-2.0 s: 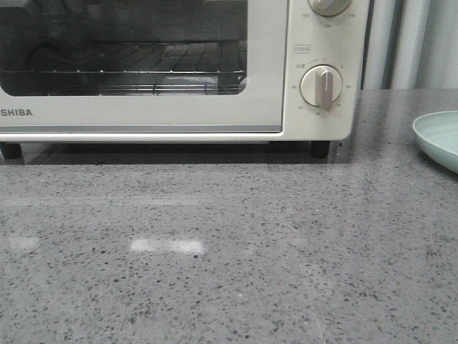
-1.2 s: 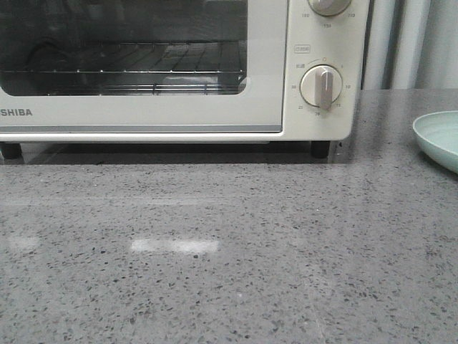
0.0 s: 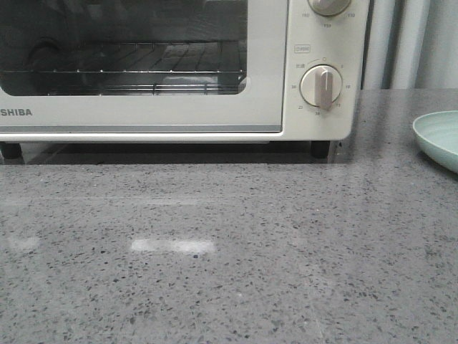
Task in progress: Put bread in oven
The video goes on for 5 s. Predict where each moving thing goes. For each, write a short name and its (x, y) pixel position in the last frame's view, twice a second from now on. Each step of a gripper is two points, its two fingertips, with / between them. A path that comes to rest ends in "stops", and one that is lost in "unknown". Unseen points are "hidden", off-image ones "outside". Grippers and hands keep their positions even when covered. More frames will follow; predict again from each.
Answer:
oven door with glass window: (137, 63) (137, 63) (137, 63) (137, 63) (137, 63) (138, 91) (141, 162) (142, 191) stops

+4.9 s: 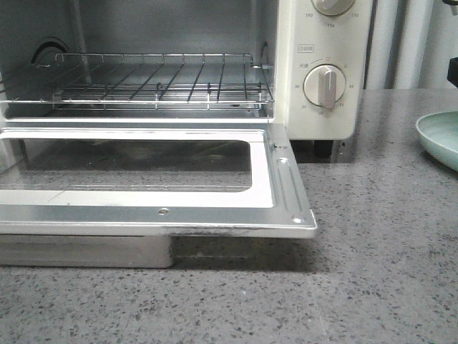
golden croissant bread: hidden hidden hidden hidden (218, 18) (159, 32) (167, 38) (183, 53) (186, 59) stops
black robot gripper: outside outside outside outside outside (147, 15)/(130, 12) (153, 27)/(129, 20) (146, 50)/(110, 26) (144, 49)/(109, 25) outside outside

